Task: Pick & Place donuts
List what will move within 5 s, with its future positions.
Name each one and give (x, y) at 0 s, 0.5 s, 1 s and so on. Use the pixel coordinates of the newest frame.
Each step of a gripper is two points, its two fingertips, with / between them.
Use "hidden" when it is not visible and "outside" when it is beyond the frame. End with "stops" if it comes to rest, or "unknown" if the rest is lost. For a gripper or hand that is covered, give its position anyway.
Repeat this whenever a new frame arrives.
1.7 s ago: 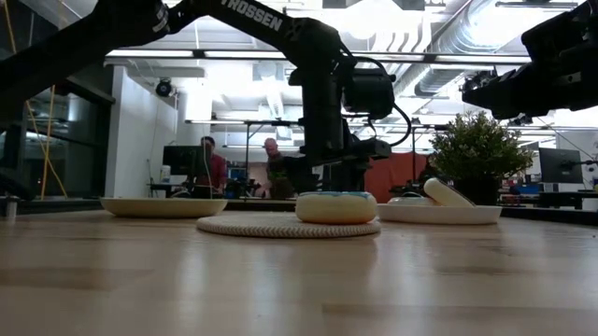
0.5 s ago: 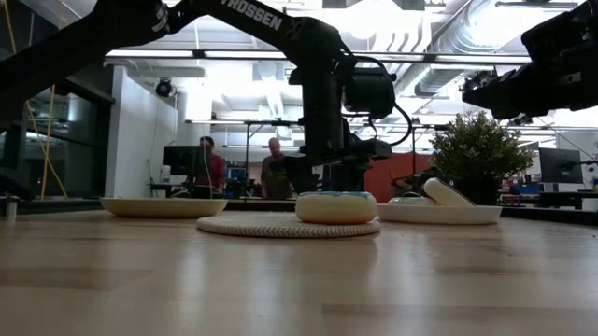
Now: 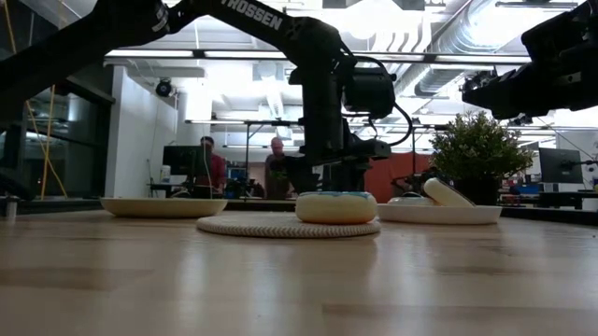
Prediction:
small pink frosted donut: hidden hidden hidden hidden (301, 160) (272, 124) (228, 123) (197, 141) (185, 158) (172, 175) (164, 188)
robot's left gripper: (312, 219)/(340, 220) (312, 217)/(339, 218) (314, 217)/(336, 218) (316, 212)/(334, 212) (300, 165)/(316, 164) (270, 129)/(283, 129) (225, 131)/(236, 129) (191, 154)/(202, 151) (175, 179)/(186, 178) (166, 194)/(178, 192) (161, 198)/(173, 197)

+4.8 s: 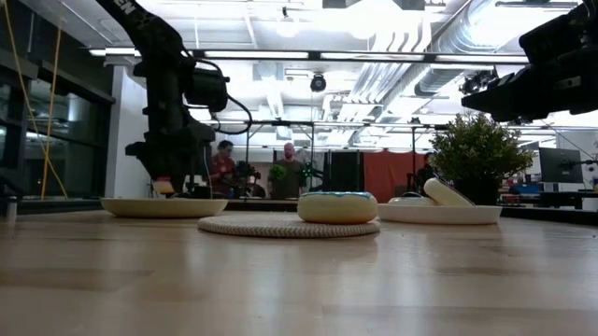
small pink frosted donut: (164, 186) (162, 191) (160, 197) (160, 199) stops
robot's left gripper: (164, 194)/(176, 193) (158, 203)/(169, 202) (159, 206)/(170, 206) (157, 206)/(171, 206) (165, 199)/(180, 200) (195, 160)/(210, 160) (232, 129)/(255, 122) (274, 141)/(306, 130) (306, 163)/(342, 153) (324, 178)/(360, 167) (329, 191)/(364, 181)

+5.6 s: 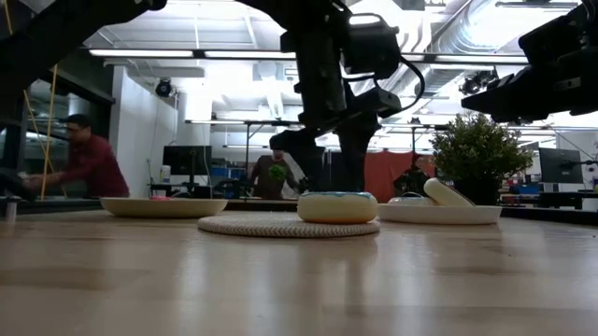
small cream donut: hidden hidden hidden hidden hidden hidden hidden hidden (325, 166) (275, 133) (218, 147)
robot's left gripper: (320, 195)/(352, 188) (326, 194)/(356, 188) (318, 194)/(358, 189) (312, 207)/(357, 203) (313, 214)/(354, 210) (318, 214)/(352, 210) (321, 213)/(347, 210) (325, 212)/(349, 210) (311, 173)/(333, 169) (269, 130)/(287, 126) (212, 147)/(229, 144)

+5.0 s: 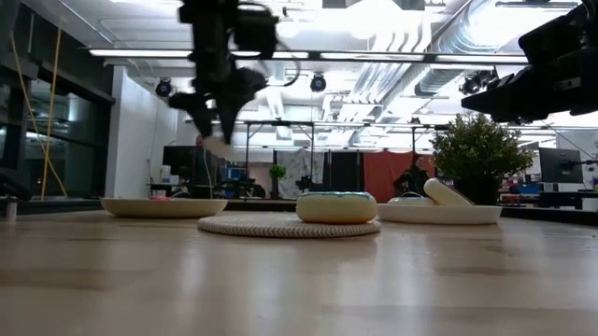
small cream donut: (218, 147) (193, 183) (185, 198) (187, 203) hidden hidden hidden hidden hidden hidden hidden
robot's left gripper: (212, 147)/(229, 144) (180, 188)/(197, 187) (176, 202)/(192, 201) (179, 205)/(191, 205) (175, 205)/(195, 204) (211, 174)/(224, 167) (264, 125)/(263, 111) (284, 133)/(262, 118) (313, 134)/(268, 129) (342, 172)/(295, 183) (337, 190)/(289, 201)

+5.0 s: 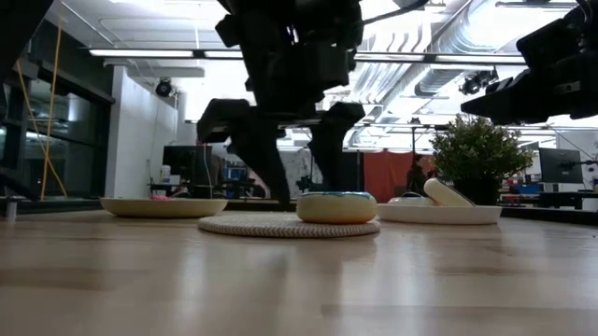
large blue frosted donut: (336, 208) (336, 208) (335, 208) (333, 206) (330, 201) (328, 196) (361, 148) (390, 140) (405, 181) (409, 186) (406, 188)
round woven mat: (289, 225) (287, 225) (286, 225) (284, 225) (280, 224) stops
robot's left gripper: (337, 190)/(289, 201) (338, 202)/(291, 214) (329, 217)/(283, 228) (325, 218)/(290, 227) (319, 220)/(296, 226) (321, 202)/(305, 207) (359, 145)/(350, 147) (390, 142)/(390, 143) (408, 182)/(411, 183) (414, 190)/(418, 191) (408, 191)/(414, 194)

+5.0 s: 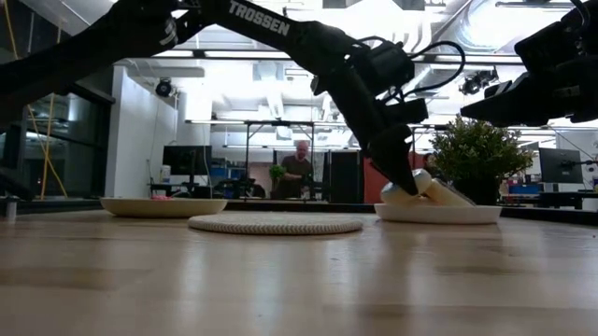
robot's left gripper: (408, 191)/(414, 194) (412, 192)/(418, 196) (407, 192)/(410, 200) (407, 190)/(410, 199) (415, 188)/(419, 197) (411, 186)/(415, 196) (411, 179)/(415, 190) (409, 135)/(415, 142) (378, 73)/(379, 56) (333, 14)/outside (256, 17)/outside

